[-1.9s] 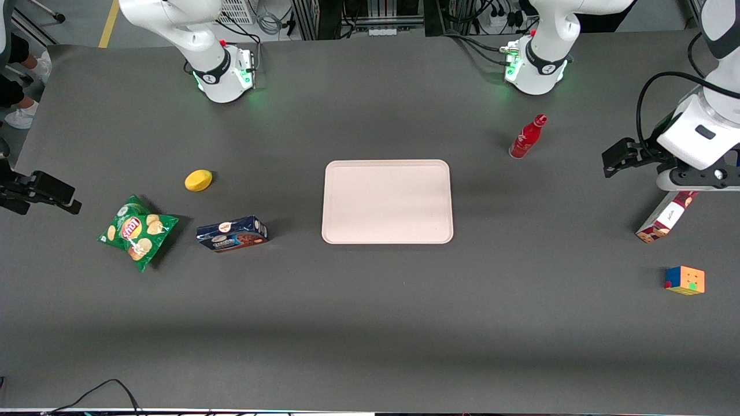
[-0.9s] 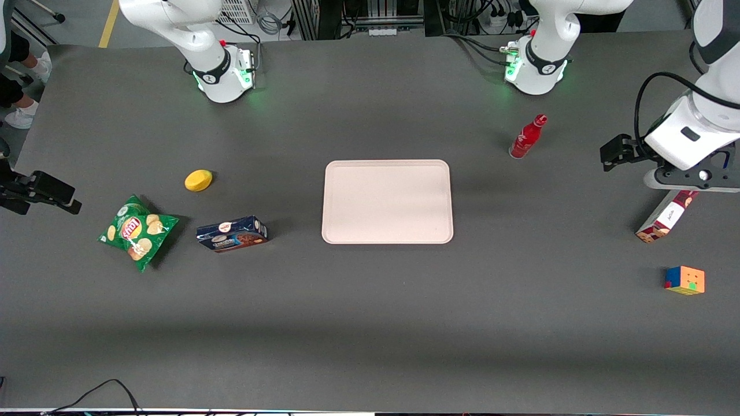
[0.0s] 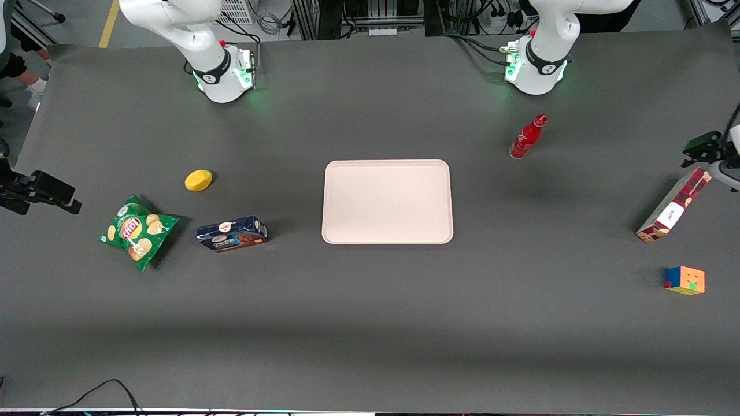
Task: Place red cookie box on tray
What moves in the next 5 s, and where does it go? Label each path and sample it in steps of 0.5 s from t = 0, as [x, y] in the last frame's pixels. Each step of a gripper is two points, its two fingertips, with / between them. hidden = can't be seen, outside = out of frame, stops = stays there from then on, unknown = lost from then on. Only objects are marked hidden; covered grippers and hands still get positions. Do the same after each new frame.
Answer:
red cookie box: [674, 205] [674, 205] [674, 205] [674, 205] [674, 205] [674, 205] [674, 205] [682, 213] [713, 221] [735, 226] [721, 203]
gripper: [685, 164]/[731, 187] [696, 167]/[735, 189] [692, 169]/[728, 188] [677, 182]/[710, 201] [667, 184]/[698, 202] [664, 185]/[695, 203] [659, 189]/[686, 204] [677, 207]/[685, 212] [709, 215]/[717, 220] outside outside

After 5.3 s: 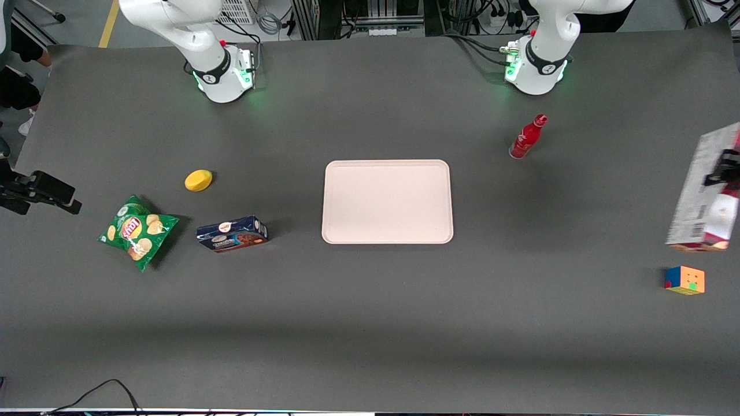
red cookie box: [711, 188] [605, 178] [514, 164] [447, 153] [418, 154] [414, 162] [417, 170] [424, 178] [428, 185] stops
gripper: [702, 181]/[713, 185] [602, 178]/[612, 179] [502, 158]/[512, 157] [431, 139]/[441, 138] [406, 141]/[414, 141] [409, 159]/[417, 159] [413, 167]/[420, 167] [422, 179]/[429, 178] [422, 183]/[429, 183] [414, 186]/[437, 185] [409, 188]/[439, 186]

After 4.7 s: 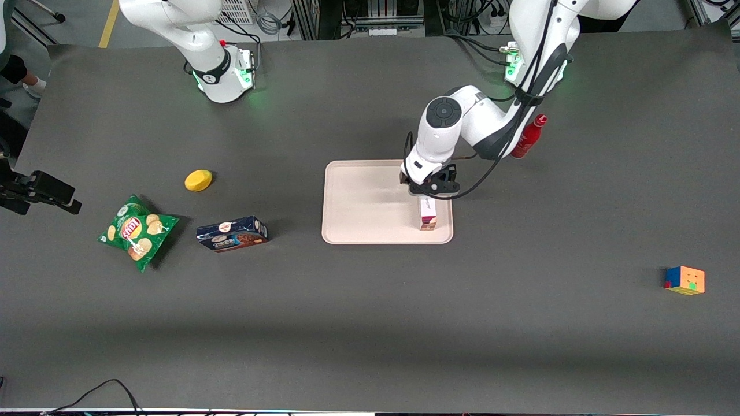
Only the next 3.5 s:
gripper: [411, 186]/[439, 185] [411, 190]/[442, 187] [428, 179]/[467, 177] [510, 170]/[556, 169] [591, 179]/[637, 181] [609, 167]/[656, 168] [659, 162]/[711, 158] [668, 160]/[722, 157]

